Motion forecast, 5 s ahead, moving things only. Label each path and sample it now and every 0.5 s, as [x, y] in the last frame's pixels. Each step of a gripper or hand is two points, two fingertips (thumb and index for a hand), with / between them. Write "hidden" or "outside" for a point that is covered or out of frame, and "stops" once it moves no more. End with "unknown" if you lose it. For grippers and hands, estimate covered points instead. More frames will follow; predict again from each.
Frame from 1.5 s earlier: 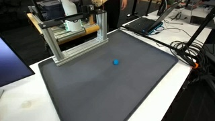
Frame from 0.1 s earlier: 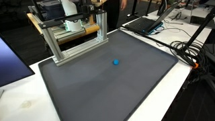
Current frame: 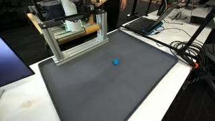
wooden roller: [92, 24] [92, 24] [92, 24] [92, 24] [92, 24] [92, 24] [92, 24] [92, 24] [92, 24] [95, 24] [102, 25]
gripper: [85, 4]/[97, 3] [84, 7]/[96, 6] [84, 7]/[96, 6] [84, 8]/[95, 7] [84, 9]/[95, 7] [85, 10]/[94, 8] [86, 11]/[94, 10] [87, 12]/[93, 11] [88, 12]/[93, 11] [89, 11]/[95, 10] [96, 9]/[102, 8]

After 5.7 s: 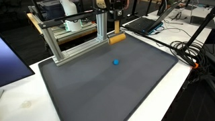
wooden roller: [117, 33] [119, 35] [119, 41] [119, 48] [117, 52] [117, 53] stops
gripper: [114, 18]/[120, 17] [115, 21]/[121, 19] [116, 28]/[122, 26] [116, 37]/[121, 35] [115, 41]/[120, 38] [114, 42]/[120, 40] [115, 44]/[121, 42] stops

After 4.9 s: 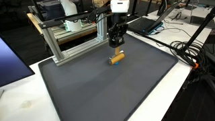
gripper: [115, 44]/[120, 42] [115, 44]/[120, 42] [114, 44]/[119, 42] [115, 45]/[120, 43] [116, 45]/[121, 43] [117, 46]/[122, 44] [119, 48]/[123, 45] [117, 47]/[121, 44] stops

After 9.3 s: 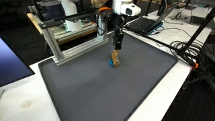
wooden roller: [116, 56] [115, 56] [114, 56] [114, 56] [113, 57] [113, 57] [112, 57] [112, 57] [110, 56] [109, 56] [109, 52]
gripper: [117, 46]/[116, 43] [116, 46]/[115, 43] [115, 46]/[114, 43] [115, 46]/[114, 43] [115, 46]/[114, 43] [113, 47]/[113, 43] [113, 47]/[113, 43] [112, 47]/[112, 43] [111, 47]/[111, 43] [110, 46]/[109, 42] [105, 45]/[107, 41]

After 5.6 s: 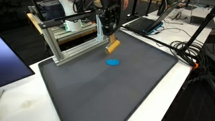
wooden roller: [113, 42] [117, 41] [114, 43] [115, 48] [117, 52] [113, 56] stops
human hand: [124, 7]/[124, 9] [128, 7]/[129, 9] [131, 7]/[131, 9] outside outside [124, 6]/[124, 8] [125, 5]/[126, 7] [126, 5]/[127, 7] stops
gripper: [109, 32]/[113, 28] [112, 29]/[119, 26] [111, 30]/[119, 30] [111, 32]/[118, 32] [114, 40]/[121, 39] [109, 45]/[116, 45] [110, 46]/[117, 45] stops

